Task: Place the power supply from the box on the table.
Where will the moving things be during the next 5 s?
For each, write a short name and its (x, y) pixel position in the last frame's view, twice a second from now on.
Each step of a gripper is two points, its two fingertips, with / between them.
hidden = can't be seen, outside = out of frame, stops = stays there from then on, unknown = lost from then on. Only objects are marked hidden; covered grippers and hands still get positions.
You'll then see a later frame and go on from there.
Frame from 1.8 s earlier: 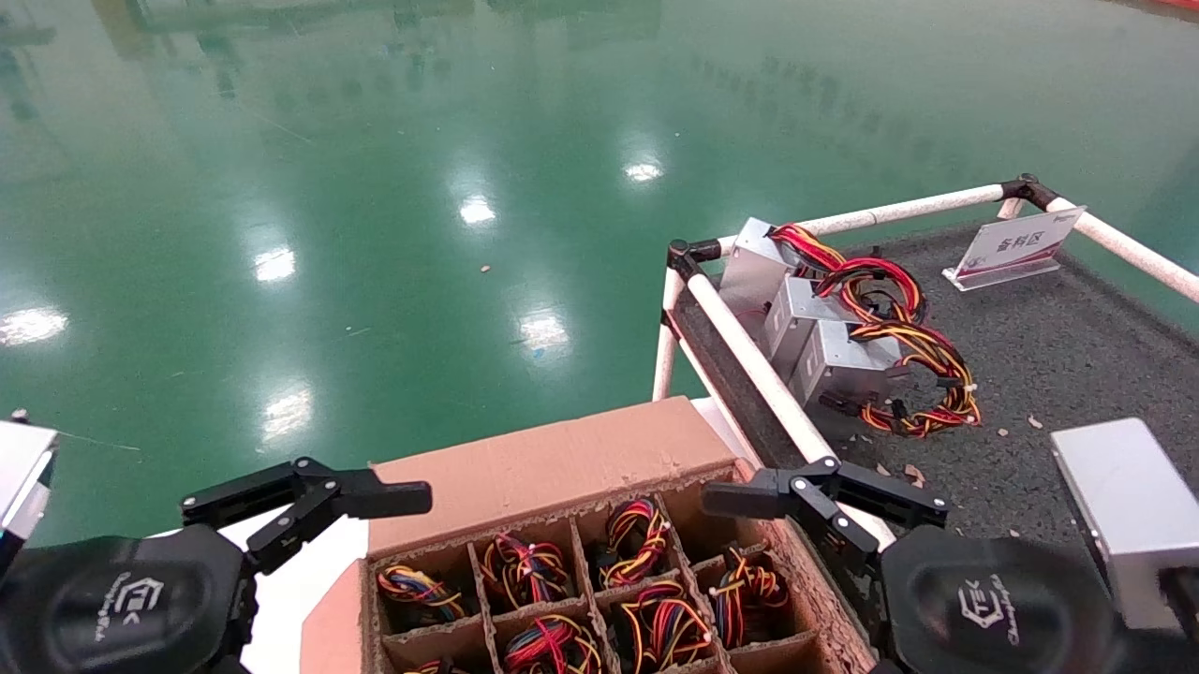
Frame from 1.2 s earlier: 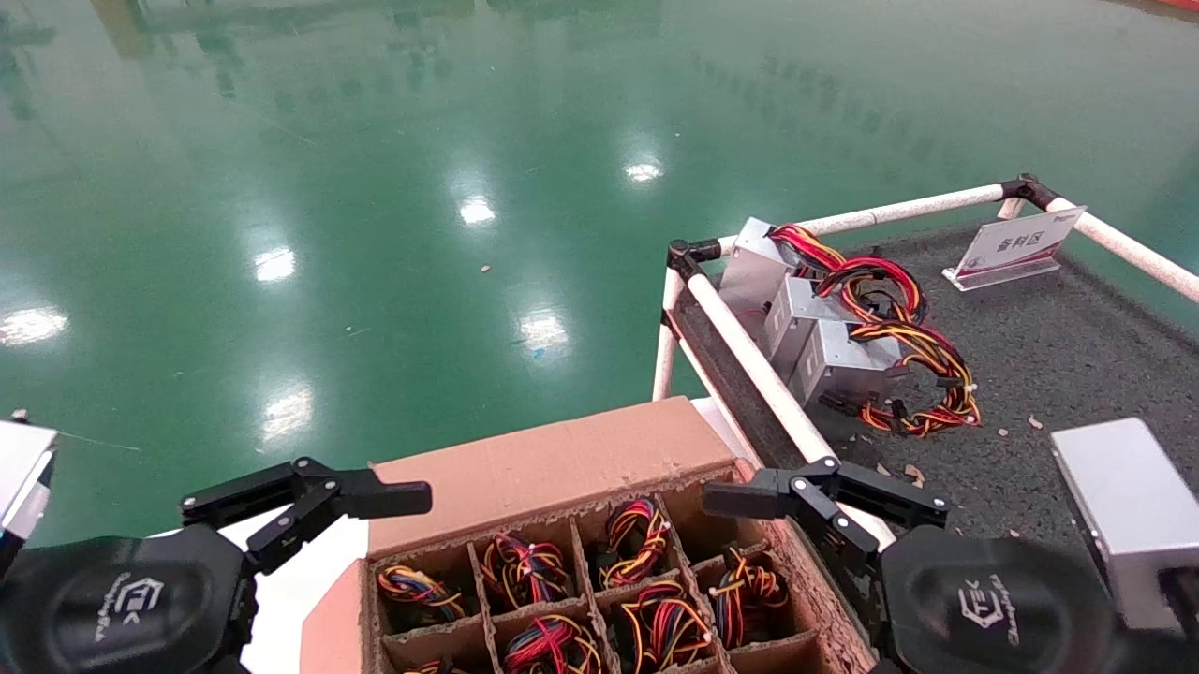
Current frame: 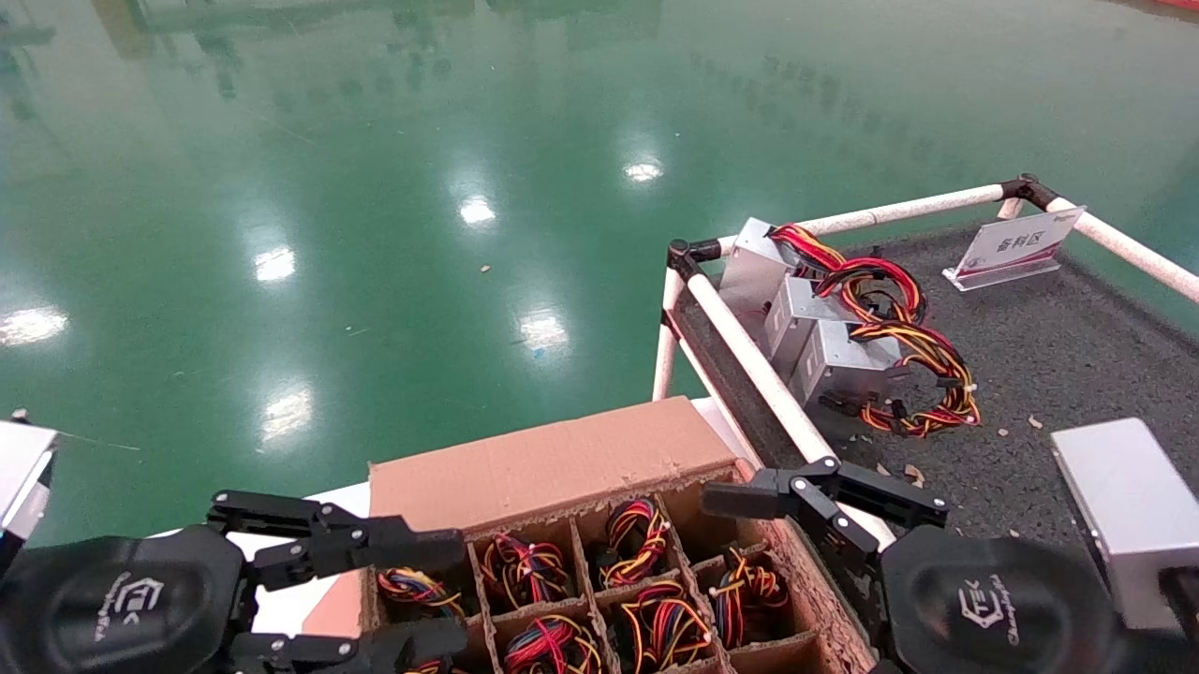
grey power supply with coloured cables: (749, 607) (749, 607) (749, 607) (749, 607) (749, 607) (749, 607) (749, 607) (749, 610) (744, 589) (763, 546) (878, 419)
robot's left gripper: (357, 637)/(364, 555) (367, 604)/(368, 582) (367, 602)/(368, 584) (360, 629)/(365, 561) outside/(352, 531) outside/(340, 517) stops
robot's right gripper: outside/(702, 549) outside/(702, 549) outside/(708, 555) outside/(760, 579) (740, 637)/(772, 555) (718, 621)/(751, 551) (723, 612)/(747, 564) (722, 604)/(733, 584) (721, 545)/(728, 536) (778, 393)/(784, 387) (963, 122)/(968, 122)

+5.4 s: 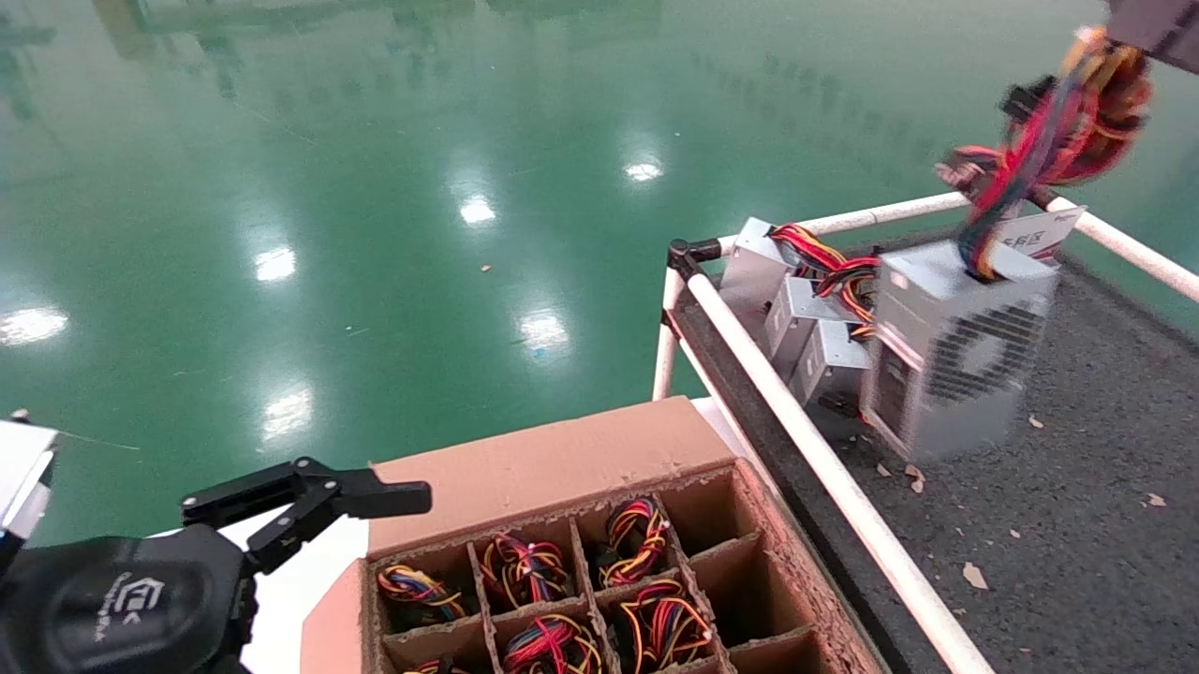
grey power supply with coloured cables: (970, 318) (974, 395) (945, 406) (907, 419) (903, 431) (917, 448) stops
robot's right gripper: (1105, 86)/(1107, 86) (1119, 185)/(1122, 185) (1030, 254)/(1034, 254) (962, 261)/(966, 261) (944, 288)/(948, 288) (949, 328)/(954, 327) (951, 346)/(958, 344) (949, 345)/(962, 341) (958, 324)/(986, 316) (967, 295)/(999, 285) (920, 318)/(951, 292)

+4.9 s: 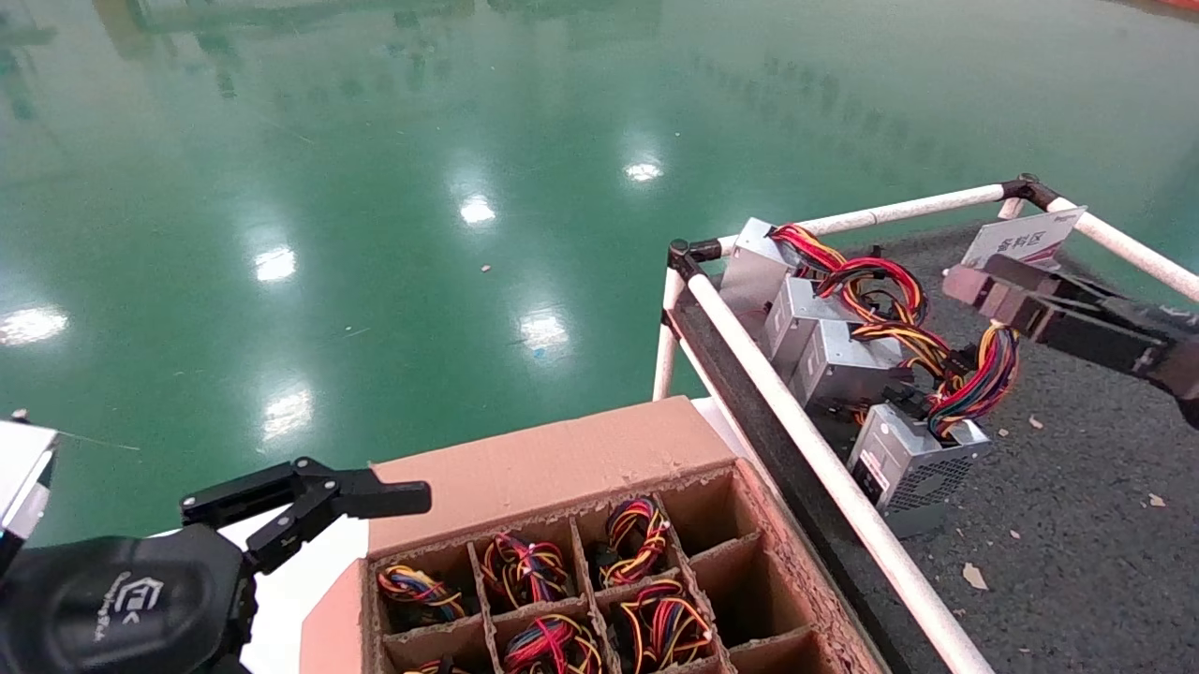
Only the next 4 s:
robot's right gripper: (933, 309)/(964, 288) (867, 365)/(896, 317) (798, 460)/(820, 377) (729, 621)/(740, 479) outside/(695, 567) outside/(700, 557) outside/(702, 552) stops

